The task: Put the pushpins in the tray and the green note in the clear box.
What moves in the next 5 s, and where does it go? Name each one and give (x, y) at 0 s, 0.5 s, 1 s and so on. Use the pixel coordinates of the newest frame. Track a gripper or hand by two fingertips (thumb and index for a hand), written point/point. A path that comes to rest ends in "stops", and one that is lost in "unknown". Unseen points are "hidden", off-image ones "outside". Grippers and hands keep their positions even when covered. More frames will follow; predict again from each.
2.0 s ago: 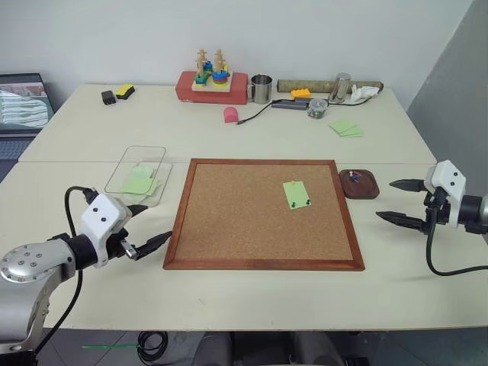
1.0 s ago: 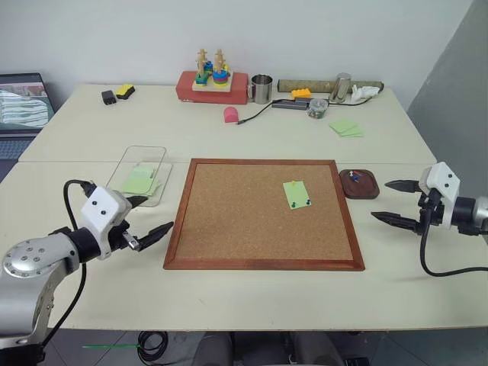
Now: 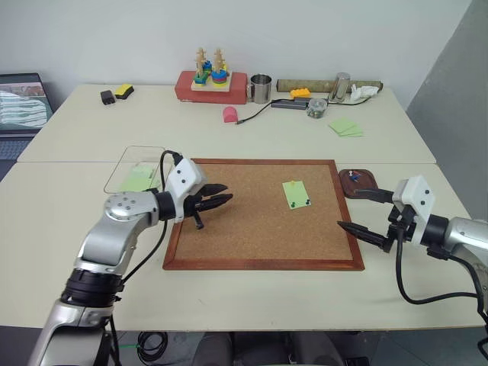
yellow pushpin: (293, 182) (293, 182) (293, 182) (293, 182) hidden hidden hidden hidden hidden (358, 184) hidden
left gripper: (228, 188)/(233, 195) (246, 195)/(249, 199) (257, 199)/(259, 201) stops
right gripper: (354, 191)/(337, 222) (322, 178)/(305, 204) (299, 170)/(283, 191) (295, 174)/(284, 188) (293, 179)/(291, 181) (292, 176)/(290, 179) (295, 169)/(294, 171) (319, 165)/(317, 168) (346, 175)/(343, 179) (363, 179)/(355, 187) (347, 179)/(338, 190)

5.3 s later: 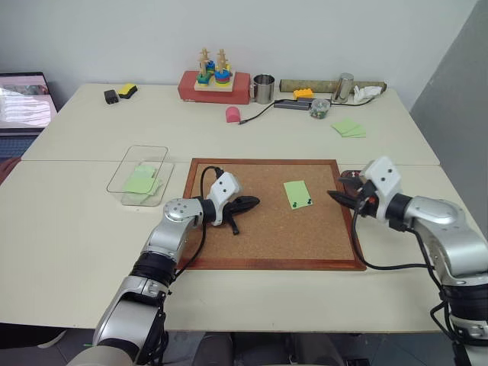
dark green pushpin: (309, 201) (309, 201) (309, 201) (308, 201) hidden hidden hidden hidden hidden hidden (360, 191)
right gripper: (338, 179)/(327, 191) (320, 188)/(311, 200) (312, 194)/(305, 204) (309, 197)/(305, 203) (305, 195)/(303, 198) (316, 189)/(314, 192) (348, 189)/(345, 192) (363, 189)/(360, 193) (364, 187)/(359, 191) (364, 185)/(358, 190) (356, 169)/(338, 187)

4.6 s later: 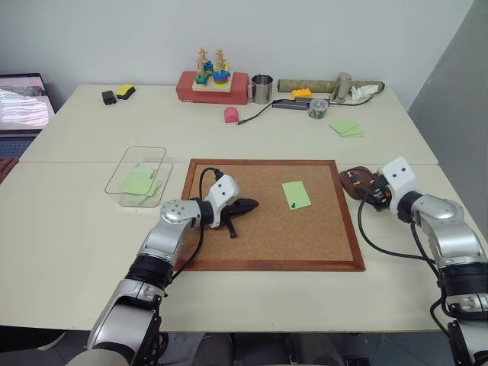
green note: (297, 195) (297, 195) (297, 195) (297, 195) (296, 194) (295, 191) (293, 180) (292, 176) (288, 174) (279, 173) (281, 172)
dark green pushpin: (294, 204) (294, 204) (294, 204) (294, 204) (293, 202) (292, 199) (290, 188) (289, 185) (285, 186) (278, 190) (275, 191)
left gripper: (256, 201)/(258, 204) (256, 201)/(258, 204) (256, 201)/(258, 204) (257, 201)/(260, 204) (258, 201)/(260, 204) (258, 201)/(260, 204) (258, 201)/(260, 204) (255, 187)/(261, 194) (263, 179)/(268, 182) (278, 174)/(281, 175) (276, 175)/(278, 175)
right gripper: (369, 180)/(354, 189) (353, 166)/(333, 187) (316, 181)/(298, 205) (302, 190)/(287, 210) (297, 193)/(288, 206) (293, 194)/(289, 200) (290, 184)/(288, 188) (288, 181)/(286, 185) (283, 183)/(282, 188) (275, 188)/(274, 192) (273, 188)/(272, 193)

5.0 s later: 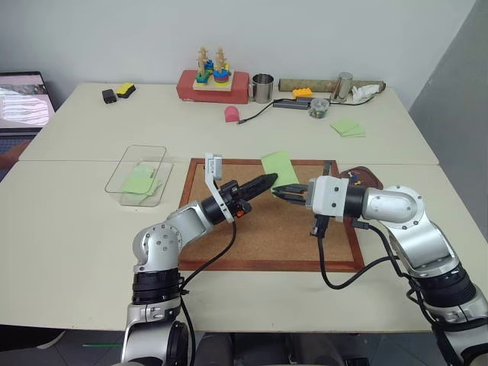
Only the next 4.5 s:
green note: (281, 172) (278, 179) (267, 181) (275, 181) (258, 168) (220, 150) (164, 155) (146, 169) (152, 165) (153, 163)
dark green pushpin: (275, 191) (271, 194) hidden hidden hidden hidden hidden hidden hidden (354, 175)
left gripper: (276, 175)/(278, 175) (274, 179)/(276, 180) (264, 181)/(266, 182) (271, 181)/(274, 183) (254, 169)/(256, 170) (216, 153)/(219, 154) (163, 157)/(166, 158) (128, 156)/(146, 161) (126, 155)/(160, 167) (114, 181)/(141, 208)
right gripper: (273, 188)/(272, 193) (269, 192)/(268, 196) (339, 183)/(337, 187) (350, 172)/(348, 175) (346, 157)/(337, 172) (320, 150)/(308, 177) (278, 153)/(270, 183) (262, 154)/(255, 186) (262, 154)/(255, 185) (323, 160)/(317, 191)
human hand: (14, 147)/(27, 142) (5, 150)/(18, 147) outside outside outside outside outside outside outside outside

